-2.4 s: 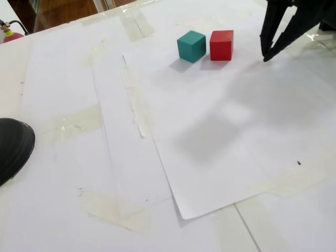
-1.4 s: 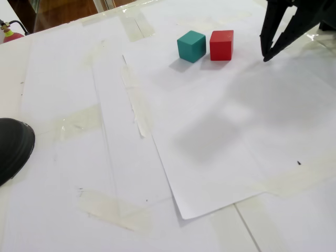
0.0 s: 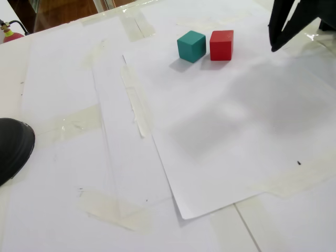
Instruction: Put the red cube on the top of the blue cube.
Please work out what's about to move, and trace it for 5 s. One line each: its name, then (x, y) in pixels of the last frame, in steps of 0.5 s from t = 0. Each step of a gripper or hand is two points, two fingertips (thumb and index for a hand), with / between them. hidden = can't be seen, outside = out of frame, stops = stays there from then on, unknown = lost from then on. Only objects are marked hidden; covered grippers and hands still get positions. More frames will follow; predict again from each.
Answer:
black gripper: (273, 50)/(271, 46) outside outside outside outside (241, 2)/(239, 0) (235, 12)/(235, 1) (229, 23)/(230, 3) (226, 27)/(228, 6) (228, 43)/(230, 21) (225, 52)/(227, 29)

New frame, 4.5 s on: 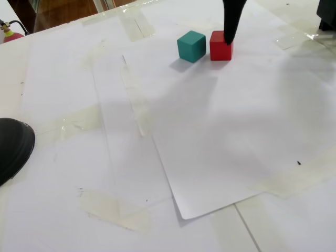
red cube: (222, 45) (222, 45) (222, 45) (222, 45) (222, 45) (222, 44) (231, 41) (233, 31) (217, 14) (206, 10) (202, 16)
black gripper: (228, 43)/(230, 21) (225, 52)/(227, 29) (222, 60)/(225, 37) (220, 62)/(224, 39) (218, 61)/(222, 40) (217, 58)/(221, 39) (226, 55)/(230, 36) (228, 45)/(231, 26) (213, 29)/(217, 10) (201, 25)/(207, 6) (196, 31)/(204, 12)

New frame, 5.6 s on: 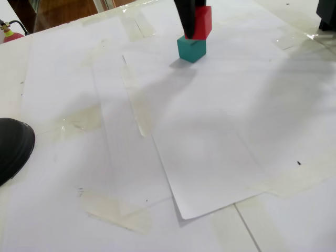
red cube: (198, 23) (197, 22) (196, 22) (194, 23) (191, 24) (189, 26) (188, 26) (187, 25) (190, 25) (192, 25) (195, 26)
black gripper: (190, 37)/(200, 18) (188, 37)/(200, 18) (186, 36)/(200, 18) (184, 36)/(199, 19) (181, 37)/(196, 20) (179, 39)/(194, 21) (178, 39)/(193, 21) (177, 39)/(193, 21) (180, 39)/(196, 22) (183, 39)/(197, 22) (185, 39)/(199, 22)

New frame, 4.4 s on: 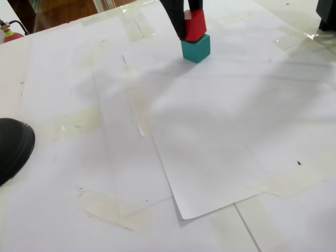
red cube: (192, 25) (195, 26) (192, 27) (190, 27) (190, 27) (190, 27) (190, 27) (190, 27) (190, 27) (190, 27) (208, 31)
black gripper: (182, 39)/(196, 22) (186, 39)/(200, 22) (183, 42)/(198, 23) (182, 43)/(200, 21) (190, 35)/(209, 14) (202, 21)/(221, 6) (220, 2)/(235, 0) outside outside (248, 19)/(248, 14) (261, 21)/(260, 16)

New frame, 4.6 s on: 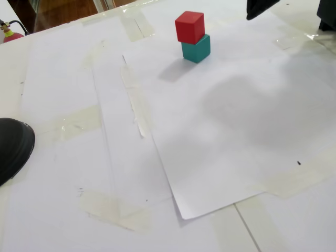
red cube: (190, 27) (212, 32) (235, 36) (240, 83) stops
teal blue cube: (196, 47) (196, 47) (196, 47) (204, 52) stops
black gripper: (248, 19)/(248, 14) (264, 21)/(263, 16) (279, 24)/(278, 18) (274, 41)/(272, 36) (277, 44)/(275, 38) (306, 17)/(303, 12) (295, 26)/(292, 21) (283, 36)/(280, 30) (267, 47)/(257, 36) (252, 64)/(233, 43) (251, 84)/(231, 58)
human hand: outside outside (255, 44)/(223, 42) (221, 43)/(186, 44) outside outside outside outside outside outside outside

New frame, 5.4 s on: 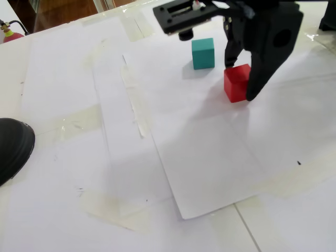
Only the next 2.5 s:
red cube: (240, 83) (240, 83) (240, 80) (238, 64) (236, 49) (235, 36)
black gripper: (249, 99)/(229, 70) (248, 101)/(230, 73) (246, 99)/(231, 72) (243, 83)/(228, 57) (241, 66)/(226, 43) (239, 54)/(225, 31)

